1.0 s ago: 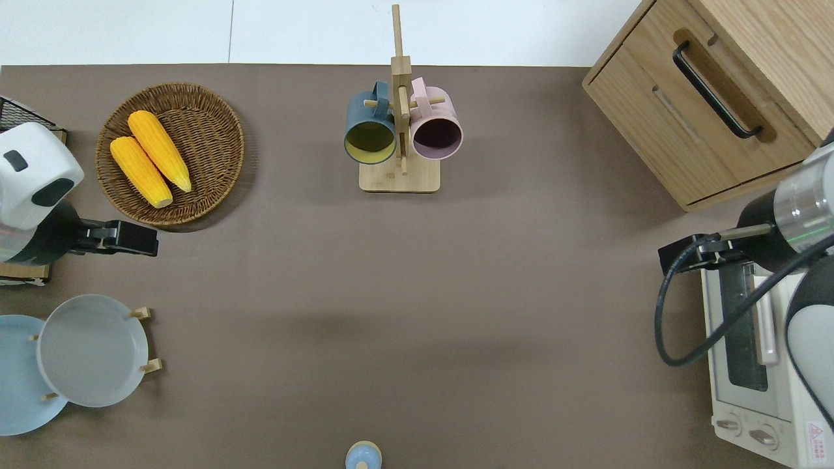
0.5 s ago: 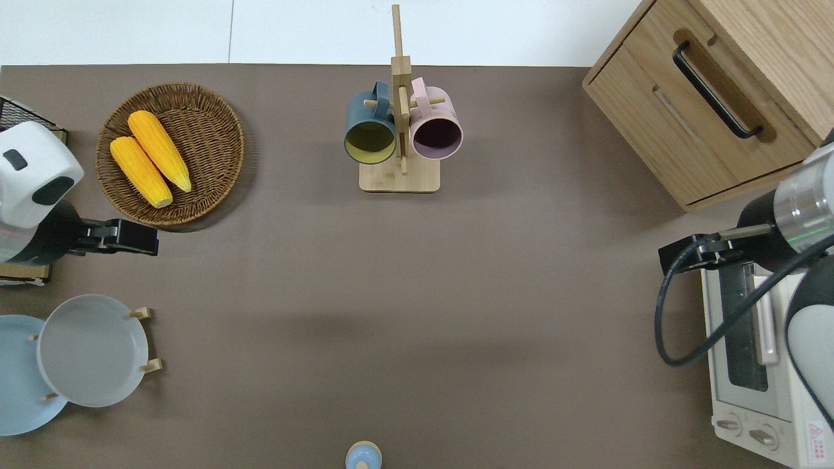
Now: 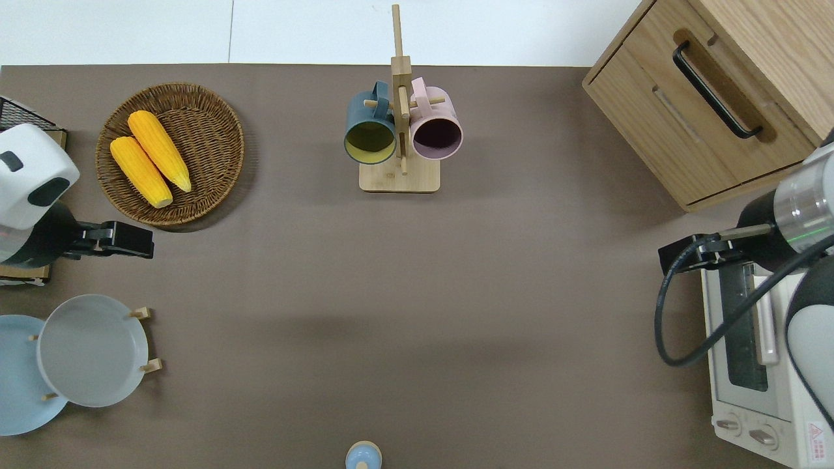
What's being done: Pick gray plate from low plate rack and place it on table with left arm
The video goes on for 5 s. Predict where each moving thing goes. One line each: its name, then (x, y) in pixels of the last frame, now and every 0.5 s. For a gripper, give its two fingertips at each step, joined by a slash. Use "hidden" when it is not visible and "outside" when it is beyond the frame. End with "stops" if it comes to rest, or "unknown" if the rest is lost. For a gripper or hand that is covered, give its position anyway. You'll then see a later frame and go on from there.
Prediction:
gray plate: (92, 350) (92, 350) (92, 350) (92, 350) (92, 350) (92, 350) (92, 350) (92, 350) (75, 350) (31, 357) (28, 357)
left gripper: (150, 244)/(154, 245) (115, 252)/(120, 256) (86, 281)/(91, 284) (60, 320)/(65, 321) (67, 337)/(72, 337) (75, 342)/(84, 342) (66, 345)/(70, 345) (64, 345)/(67, 345) (61, 343)/(64, 343) outside outside

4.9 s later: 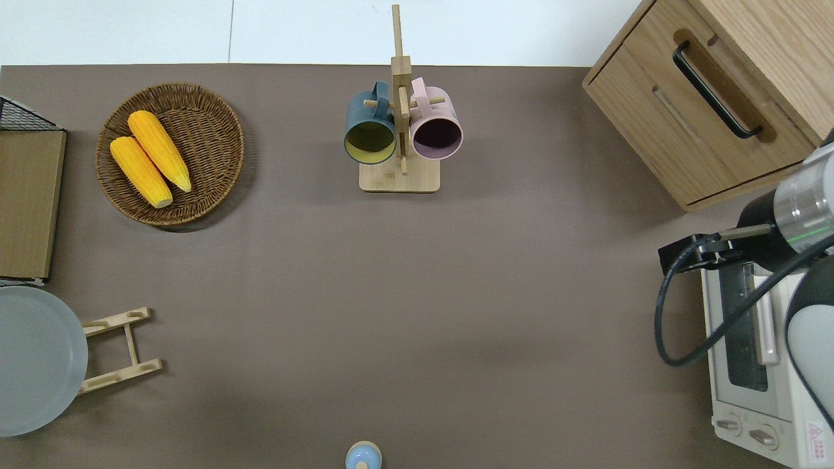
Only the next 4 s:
gray plate: (17, 361) (57, 347) (99, 337) (171, 320) (216, 314) (255, 309) stops
left gripper: outside (22, 343)/(26, 343) (65, 332)/(69, 332) (141, 313)/(144, 313) (188, 304)/(189, 306) (230, 297)/(229, 299) (225, 291)/(223, 295) (220, 286)/(216, 292) (216, 283)/(212, 289)

